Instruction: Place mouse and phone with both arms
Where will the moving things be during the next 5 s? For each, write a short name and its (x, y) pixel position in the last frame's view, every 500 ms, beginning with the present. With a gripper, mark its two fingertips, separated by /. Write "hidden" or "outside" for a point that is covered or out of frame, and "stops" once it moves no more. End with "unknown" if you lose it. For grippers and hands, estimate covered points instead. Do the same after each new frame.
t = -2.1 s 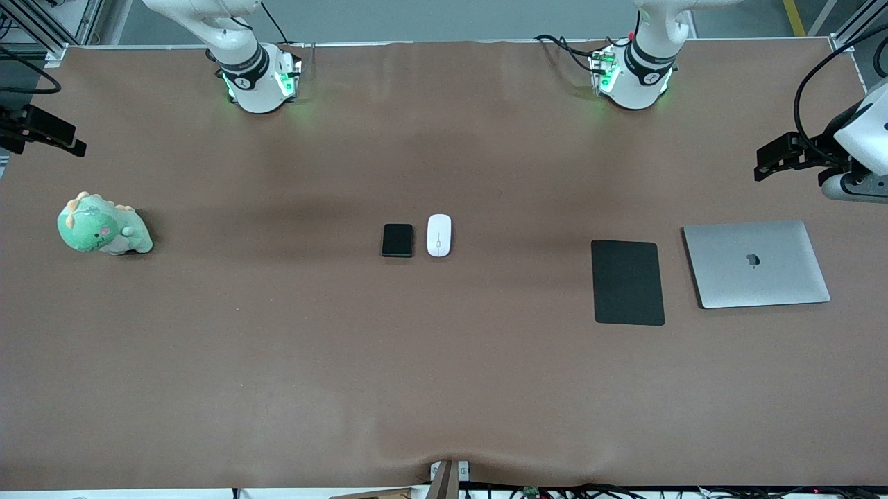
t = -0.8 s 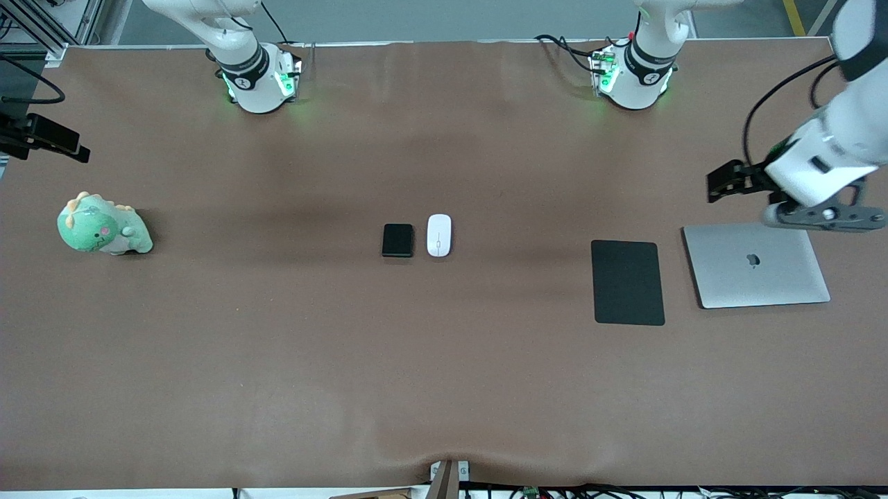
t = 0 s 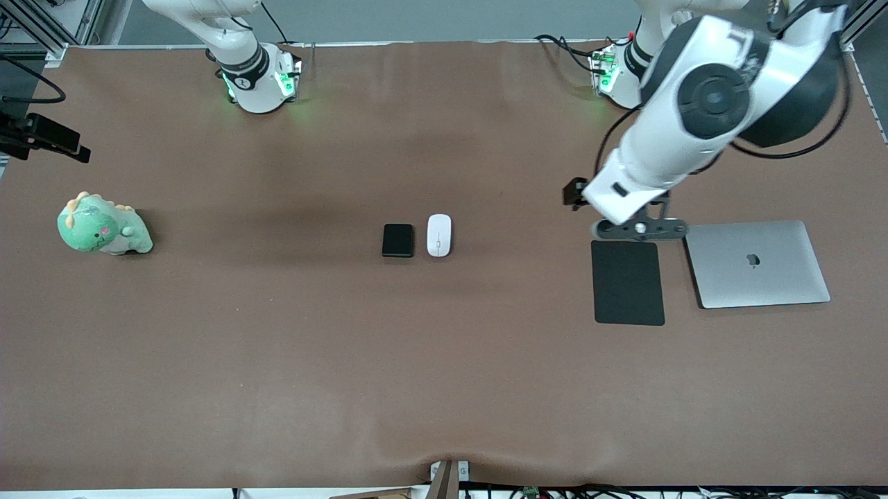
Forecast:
white computer mouse: (438, 234) (438, 234) (438, 234) (438, 234) (438, 234) (438, 234) (438, 234) (438, 234) (439, 235) (441, 237) (485, 239)
robot's left gripper: (577, 206)/(627, 206) (506, 205)/(553, 204) (451, 207)/(494, 205) (434, 228)/(473, 229) (421, 226)/(457, 231) (426, 229)/(460, 231) (424, 232)/(458, 233) (430, 236)/(452, 236) (428, 239)/(450, 239) (425, 238)/(450, 238) (461, 238)/(491, 234)
robot's right gripper: (30, 155)/(87, 157) (30, 155)/(87, 157) (30, 155)/(87, 157) (30, 155)/(87, 157) (30, 155)/(87, 157) (32, 156)/(89, 158) (33, 156)/(90, 158) (34, 157)/(90, 159) (42, 164)/(98, 166) (56, 166)/(113, 165) (108, 188)/(162, 183)

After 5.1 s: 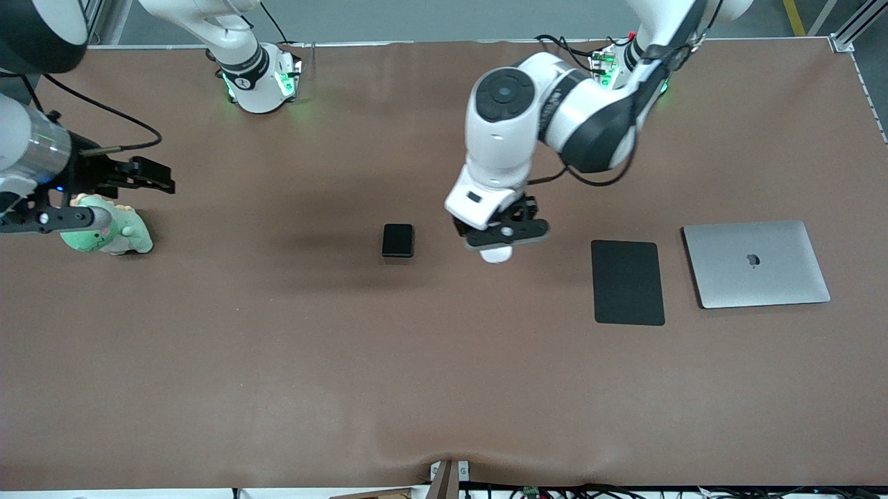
white computer mouse: (495, 240) (611, 272) (651, 269) (680, 267) (659, 274) (641, 282) (632, 283) (627, 283) stops
robot's left gripper: (475, 239)/(504, 235) (596, 271)/(627, 264) (678, 276)/(710, 271) (665, 263)/(696, 265) (642, 274)/(669, 277) (627, 285)/(652, 288) (619, 284)/(643, 287) (613, 283)/(636, 287) (609, 283)/(640, 288) (609, 285)/(645, 291) (629, 292)/(669, 297)
robot's right gripper: (119, 192)/(172, 188) (176, 210)/(225, 207) (225, 228)/(272, 228) (263, 245)/(309, 243) (294, 248)/(337, 245) (333, 251)/(372, 248) (347, 249)/(385, 248) (364, 242)/(400, 243) (374, 241)/(409, 242) (382, 240)/(416, 241) (386, 239)/(414, 241)

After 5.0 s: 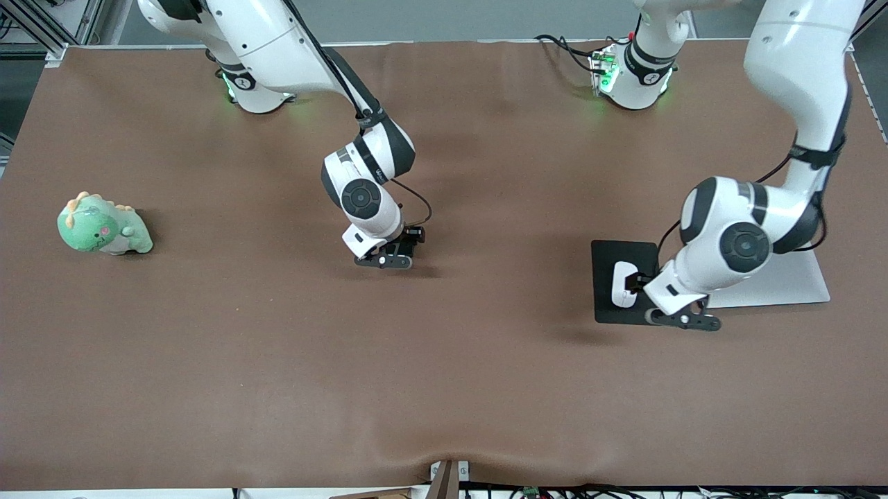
small black phone: (398, 240) (394, 248) (357, 266) (316, 263) (275, 260) (236, 256) (212, 249) stops
robot's left gripper: (632, 291)/(672, 297) (670, 280)/(717, 283) (706, 245)/(760, 246) (736, 194)/(795, 192) (732, 150)/(793, 151) (735, 140)/(796, 141) (736, 152)/(797, 155) (739, 157)/(798, 161) (744, 161)/(803, 163) stops
robot's right gripper: (386, 239)/(414, 240) (380, 245)/(408, 249) (343, 263)/(371, 269) (300, 267)/(328, 272) (260, 261)/(289, 265) (221, 255)/(249, 257) (200, 247)/(228, 248) (197, 244)/(224, 244) (194, 242)/(224, 243) (190, 253)/(225, 252) (166, 283)/(206, 277)

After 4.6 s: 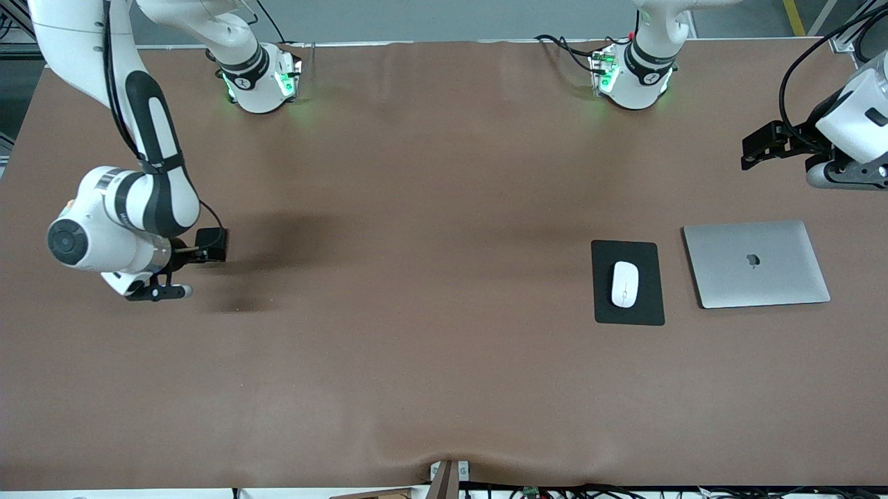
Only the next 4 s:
robot's right gripper: (186, 259)/(222, 257) (159, 289)/(200, 282) (104, 292)/(153, 284) (44, 243)/(95, 239) (0, 196)/(56, 196) (5, 171)/(62, 168) (19, 166)/(76, 162) (31, 162)/(86, 158) (33, 161)/(89, 156)

